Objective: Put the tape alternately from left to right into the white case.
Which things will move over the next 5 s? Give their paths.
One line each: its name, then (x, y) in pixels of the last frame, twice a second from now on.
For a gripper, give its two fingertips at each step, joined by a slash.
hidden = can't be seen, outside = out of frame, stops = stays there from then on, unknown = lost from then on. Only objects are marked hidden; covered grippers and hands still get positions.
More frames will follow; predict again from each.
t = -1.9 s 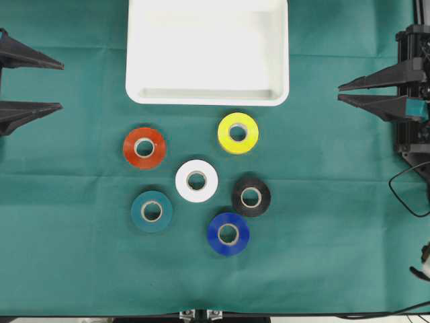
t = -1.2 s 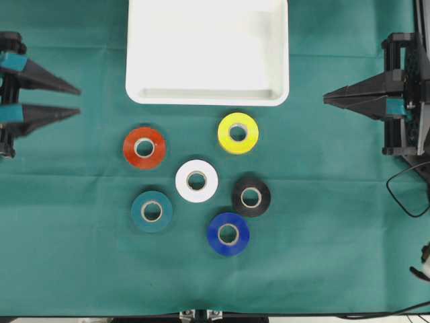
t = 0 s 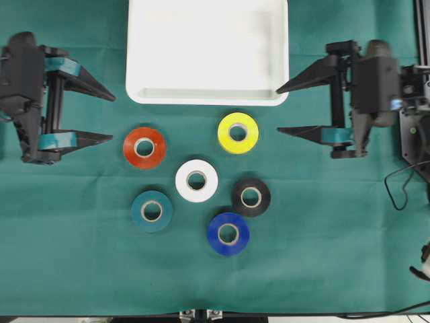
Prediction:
robot's left gripper: (114, 101)/(112, 137) (119, 107)/(116, 141) (123, 136)/(121, 169) (133, 150)/(131, 182) (133, 150)/(131, 182) (133, 150)/(131, 182) (133, 150)/(131, 182) (132, 149)/(130, 181) stops
robot's right gripper: (282, 134)/(281, 88) (274, 137)/(273, 92) (274, 153)/(272, 110) (273, 163)/(270, 122) (276, 186)/(272, 145) (261, 195)/(258, 156) (252, 197)/(250, 160) (249, 198)/(247, 162) (247, 199)/(246, 164) (246, 197)/(245, 166) (243, 187)/(243, 175)

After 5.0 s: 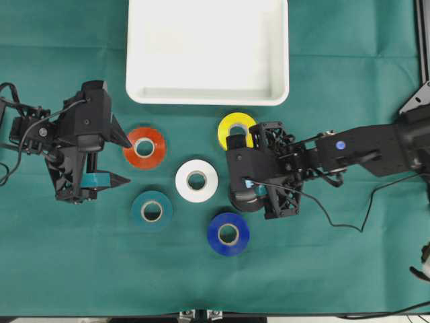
black tape roll: (248, 193) (245, 176) (228, 121) (212, 66) (207, 66) (206, 68) stops
robot's left gripper: (130, 147)/(129, 179) (130, 147)/(129, 179) (130, 147)/(129, 179) (131, 146)/(130, 178) (130, 146)/(129, 177) (130, 145)/(129, 177) (130, 146)/(129, 177) (132, 147)/(131, 178) (158, 153)/(158, 184) (186, 151)/(189, 180) (187, 149)/(193, 177)
robot's right gripper: (243, 187)/(242, 175) (240, 172)/(240, 159) (240, 88)/(243, 76) (210, 57)/(214, 46) (204, 58)/(207, 47) (203, 61)/(208, 45) (208, 72)/(216, 42) (219, 116)/(222, 83) (233, 127)/(235, 95) (249, 130)/(252, 99) (251, 132)/(253, 101)

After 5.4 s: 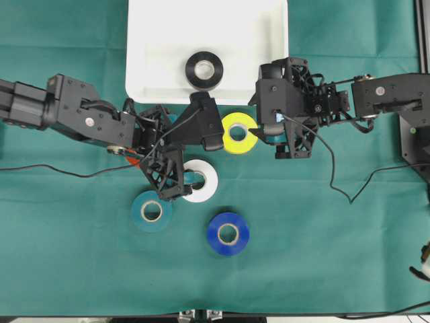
white tape roll: (197, 181) (197, 181) (197, 180) (196, 177) (191, 161) (178, 139) (164, 117) (158, 80) (158, 73) (164, 66) (166, 63)
robot's left gripper: (188, 151)/(195, 178) (187, 148)/(194, 175) (189, 143)/(197, 169) (192, 148)/(197, 163) (191, 152)/(192, 155) (178, 151)/(179, 154) (159, 107)/(160, 110) (158, 61)/(159, 64) (159, 59)/(159, 62) (155, 46)/(162, 78) (147, 51)/(154, 91)
robot's right gripper: (251, 133)/(252, 102) (249, 133)/(251, 102) (249, 134)/(250, 103) (249, 135)/(251, 104) (249, 135)/(250, 104) (249, 135)/(250, 104) (248, 135)/(249, 104) (248, 135)/(249, 104) (246, 136)/(248, 104) (246, 136)/(247, 104) (246, 142)/(247, 111)

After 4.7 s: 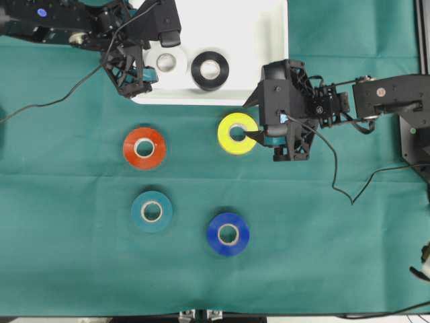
blue tape roll: (228, 234) (228, 234) (228, 234) (228, 234) (228, 234) (228, 234) (228, 234) (228, 233) (227, 231) (226, 218) (226, 172)
robot's left gripper: (151, 44)/(160, 83) (145, 70)/(148, 112) (149, 115)/(144, 158) (147, 119)/(141, 161) (147, 119)/(142, 161) (151, 118)/(145, 161) (151, 119)/(146, 162) (151, 119)/(145, 162) (151, 119)/(145, 162) (150, 123)/(143, 165) (148, 125)/(142, 167)
robot's right gripper: (246, 136)/(247, 105) (247, 151)/(246, 119) (247, 177)/(243, 145) (244, 203)/(238, 170) (245, 231)/(240, 198) (233, 241)/(230, 209) (224, 237)/(221, 206) (223, 225)/(222, 213) (221, 225)/(221, 212) (223, 220)/(222, 207) (223, 167)/(223, 153)

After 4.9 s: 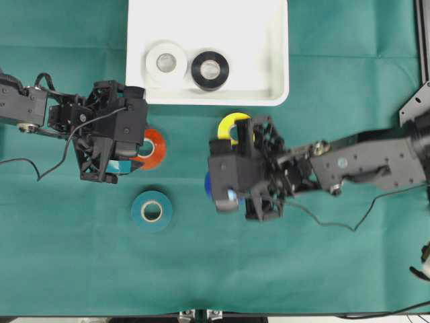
blue tape roll: (225, 185) (228, 124) (244, 77) (251, 68) (251, 69) (251, 71) stops
robot's left gripper: (149, 124)/(142, 166) (148, 127)/(141, 169) (148, 128)/(141, 170) (148, 129)/(141, 172) (148, 130)/(142, 172) (147, 130)/(142, 172) (147, 130)/(142, 173) (147, 131)/(142, 173) (146, 137)/(140, 180) (145, 140)/(139, 182) (145, 143)/(139, 183)
robot's right gripper: (223, 180)/(223, 167) (227, 118)/(230, 104) (245, 66)/(250, 53) (254, 58)/(258, 46) (254, 61)/(258, 50) (254, 61)/(258, 50) (250, 70)/(263, 39) (247, 78)/(259, 46) (243, 121)/(248, 87) (242, 129)/(247, 94) (241, 131)/(245, 96)

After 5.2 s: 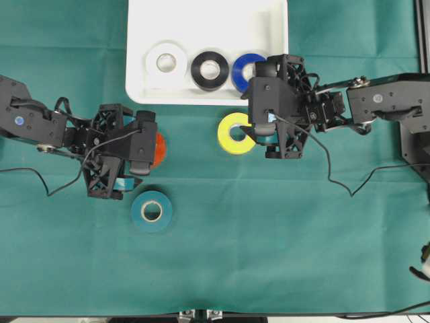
red tape roll: (144, 148) (144, 148) (144, 148) (145, 144) (145, 137) (147, 112) (151, 63) (159, 34) (169, 25) (175, 24) (175, 24)
robot's left gripper: (146, 144)/(141, 183) (149, 146)/(143, 183) (147, 160)/(147, 163) (147, 159)/(147, 162) (146, 155)/(145, 159) (149, 128)/(149, 131) (157, 75)/(158, 79) (168, 43)/(169, 46) (171, 32)/(173, 41) (165, 16)/(173, 60) (159, 32)/(164, 77)
robot's right gripper: (241, 131)/(245, 96) (241, 131)/(245, 96) (239, 132)/(243, 97) (239, 132)/(243, 97) (239, 133)/(243, 98) (239, 134)/(243, 100) (240, 141)/(243, 106) (240, 143)/(243, 108) stops

